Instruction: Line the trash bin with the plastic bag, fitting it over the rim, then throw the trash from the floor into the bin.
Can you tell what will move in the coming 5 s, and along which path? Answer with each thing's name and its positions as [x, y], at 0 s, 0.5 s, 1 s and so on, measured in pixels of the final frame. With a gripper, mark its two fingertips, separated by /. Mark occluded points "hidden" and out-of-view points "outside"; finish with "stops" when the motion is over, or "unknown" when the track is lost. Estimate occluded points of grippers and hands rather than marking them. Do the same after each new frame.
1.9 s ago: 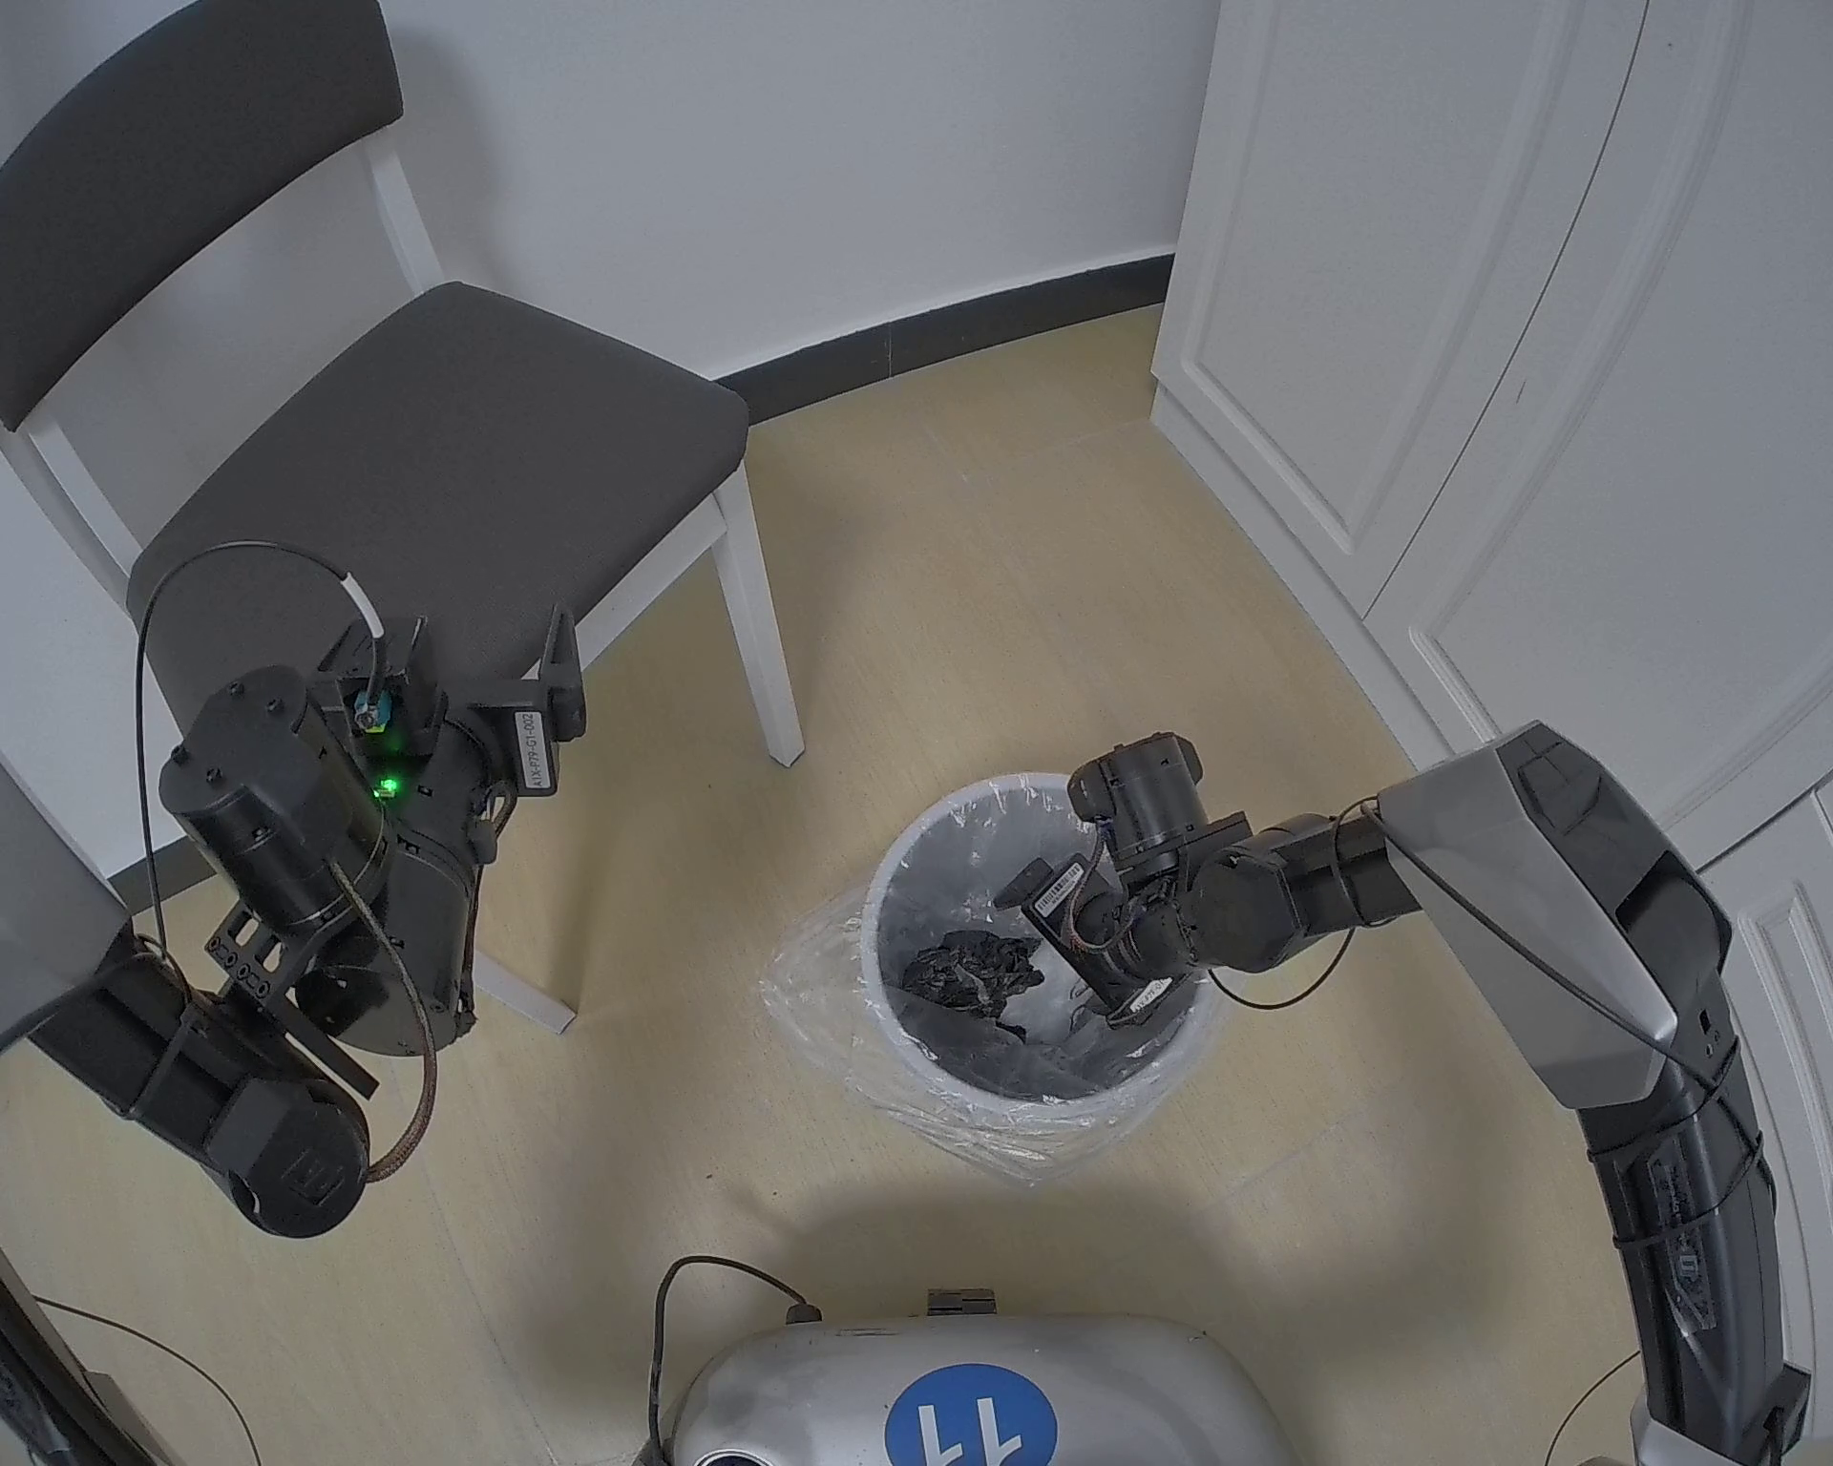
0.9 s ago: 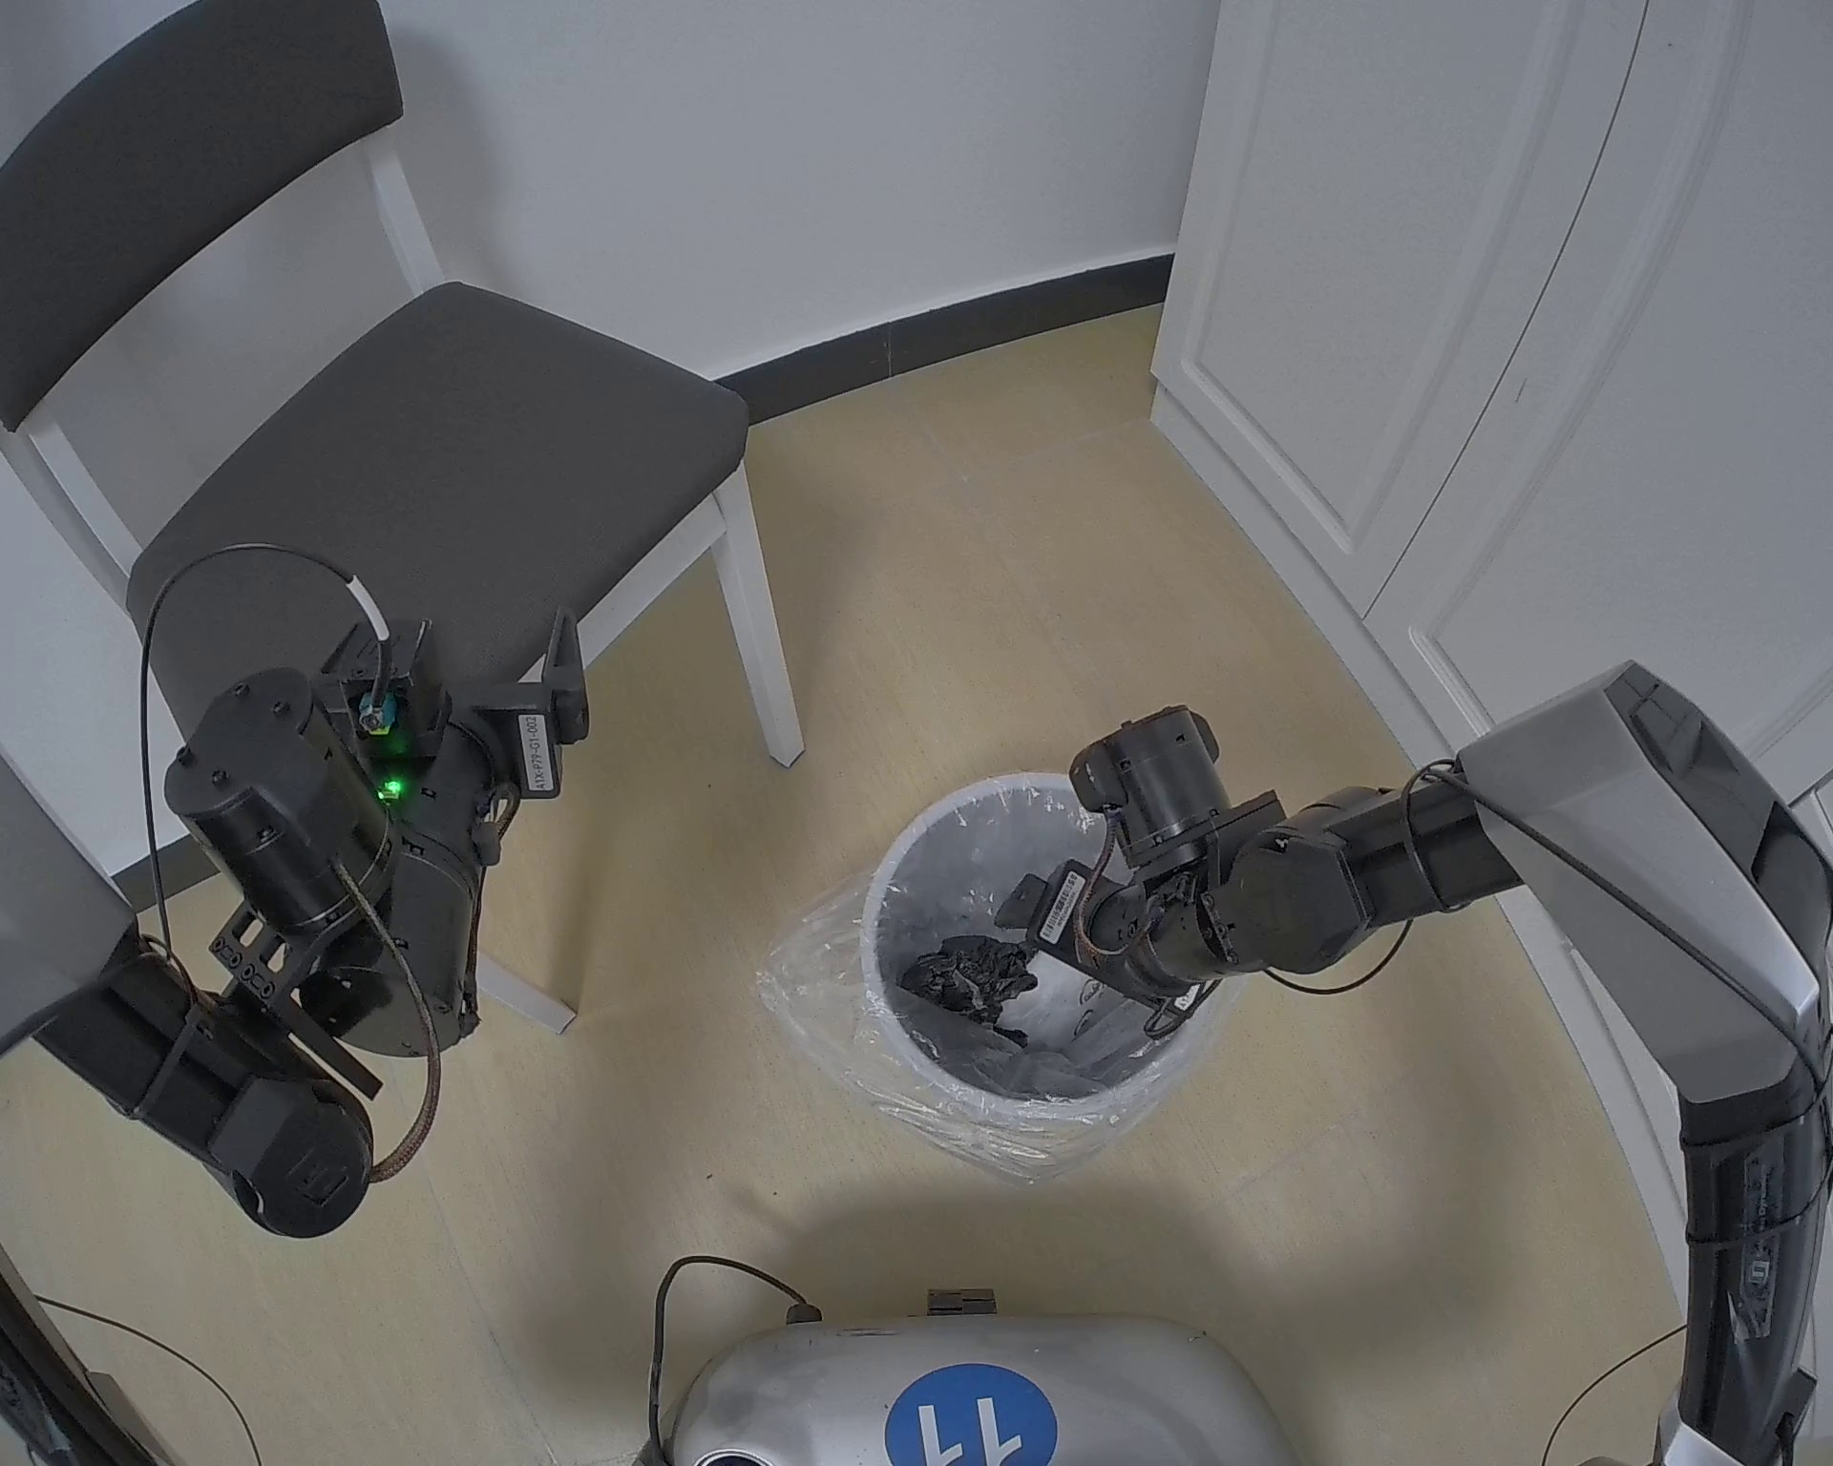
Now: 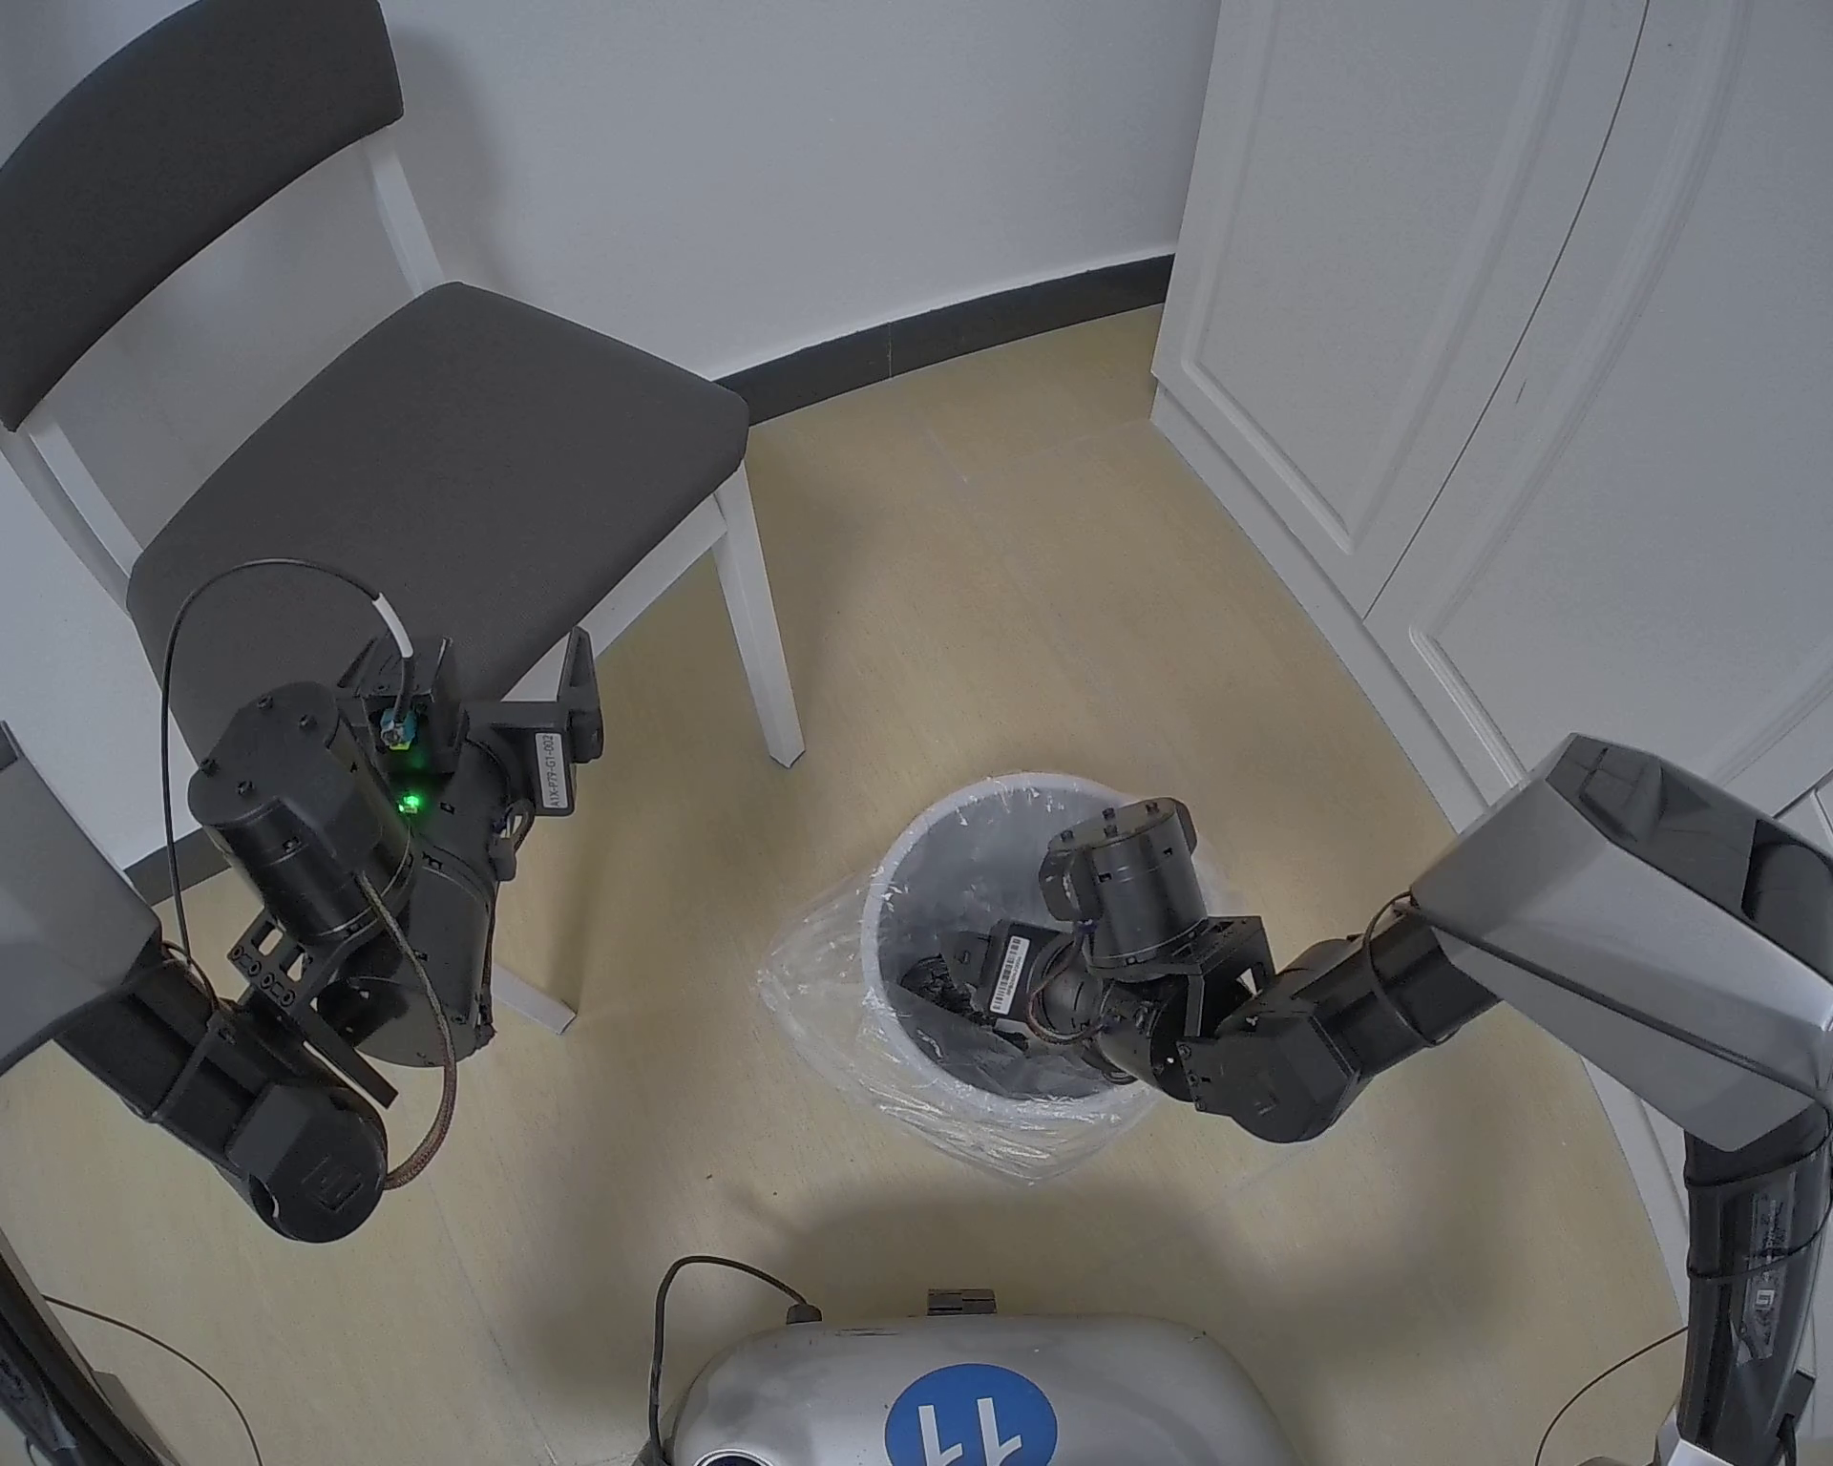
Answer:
robot's left gripper: [393, 649]/[576, 648] [401, 655]/[582, 655] [411, 663]/[593, 666] [416, 666]/[597, 670] [427, 673]/[608, 680] [441, 683]/[621, 692] [441, 684]/[622, 693] [447, 688]/[629, 698] [456, 695]/[639, 707] [461, 698]/[647, 711] [346, 549]/[546, 544]
robot's right gripper: [957, 942]/[1093, 971] [898, 940]/[1016, 1003] [917, 924]/[1018, 992] [922, 930]/[1022, 998] [912, 869]/[1007, 944] [888, 921]/[985, 989] [916, 921]/[1007, 988] [933, 861]/[1032, 931] [1031, 933]/[1169, 913] [1177, 900]/[1321, 855] [1307, 683]/[1453, 673]

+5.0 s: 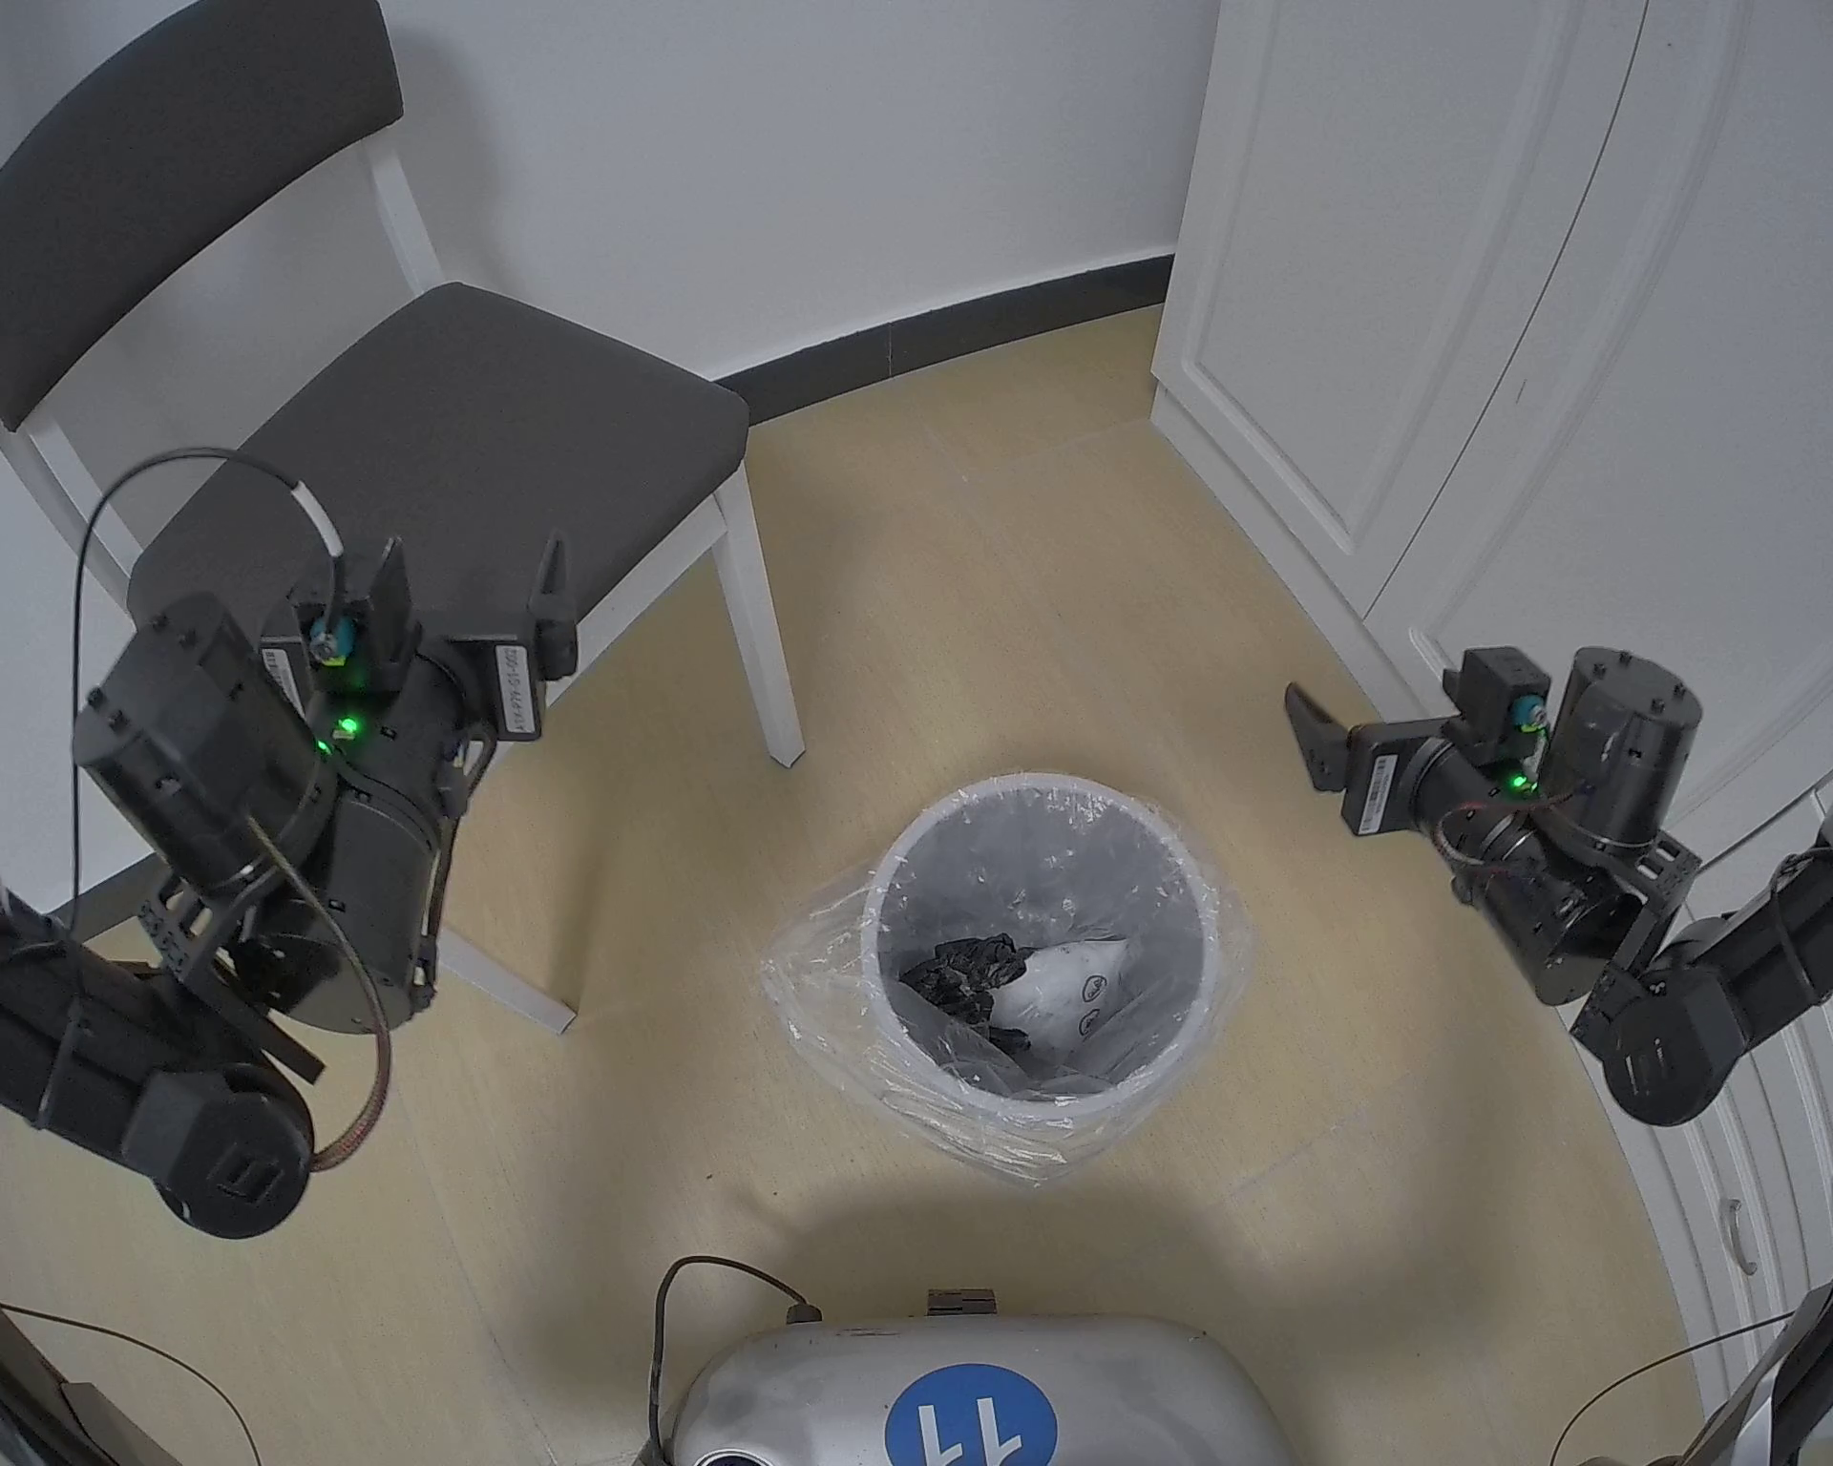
robot's left gripper: [346, 549]/[546, 544] [191, 447]/[390, 404] outside/[101, 402] outside outside outside outside outside outside outside outside/[33, 1158]
robot's right gripper: [1307, 683]/[1453, 673] [1554, 559]/[1677, 596] [1756, 554]/outside outside outside outside outside outside outside [1831, 1123]/outside [1753, 1199]/outside

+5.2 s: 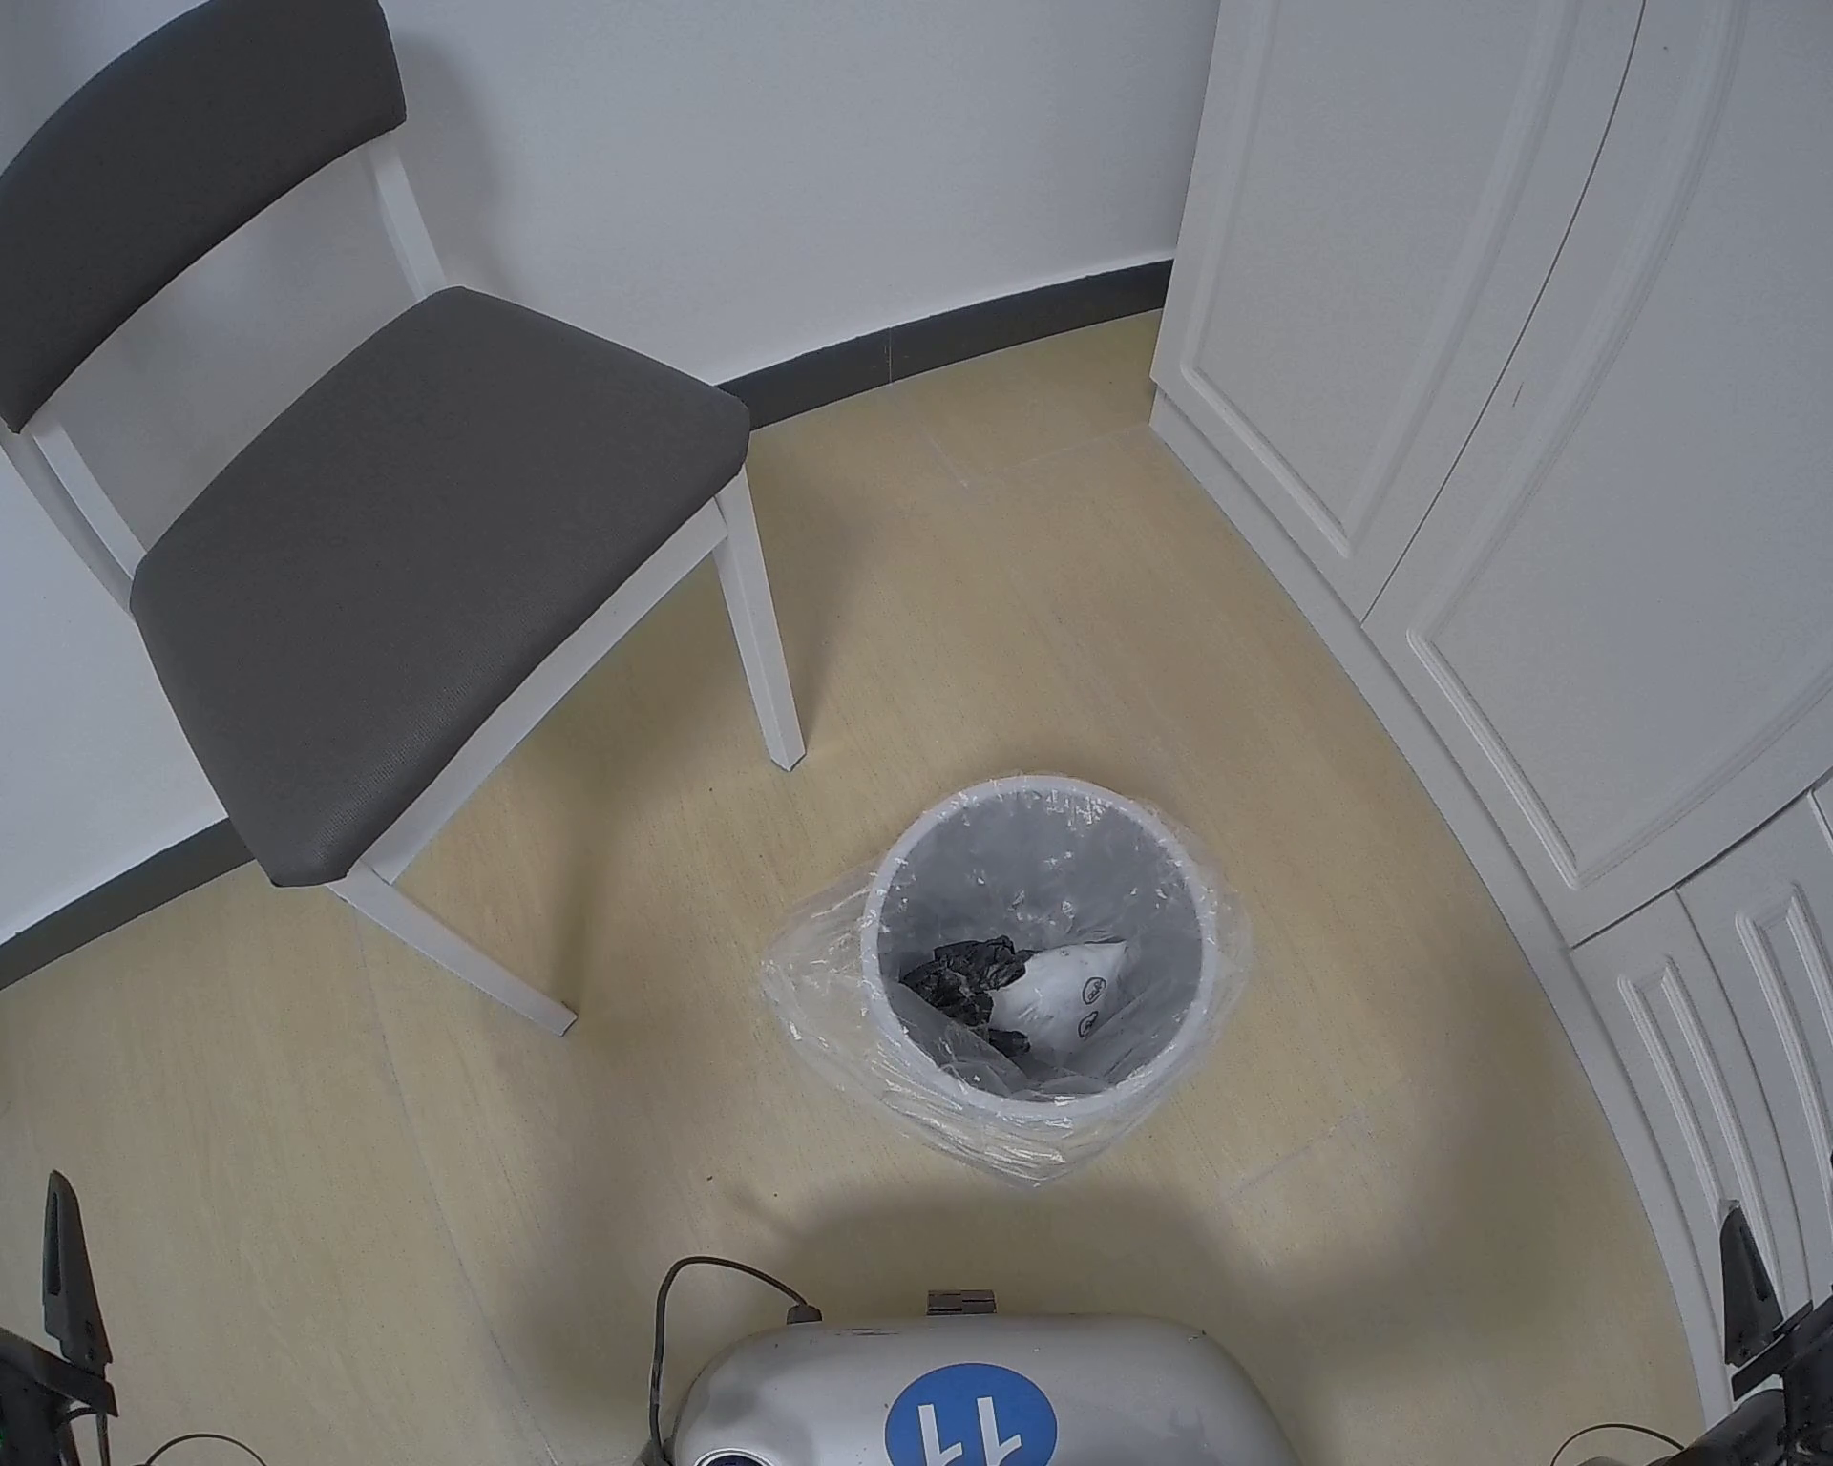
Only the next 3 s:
robot's left gripper: outside/[63, 1178] [2, 1199]/[123, 1230] [2, 1198]/[124, 1230] [1, 1197]/[122, 1228] [34, 1197]/[164, 1255] [60, 1202]/[197, 1282] [86, 1234]/[220, 1303]
robot's right gripper: [1738, 1215]/outside [1728, 1224]/[1829, 1152] [1708, 1249]/[1815, 1156] [1729, 1224]/[1831, 1154] [1707, 1247]/[1807, 1179] stops

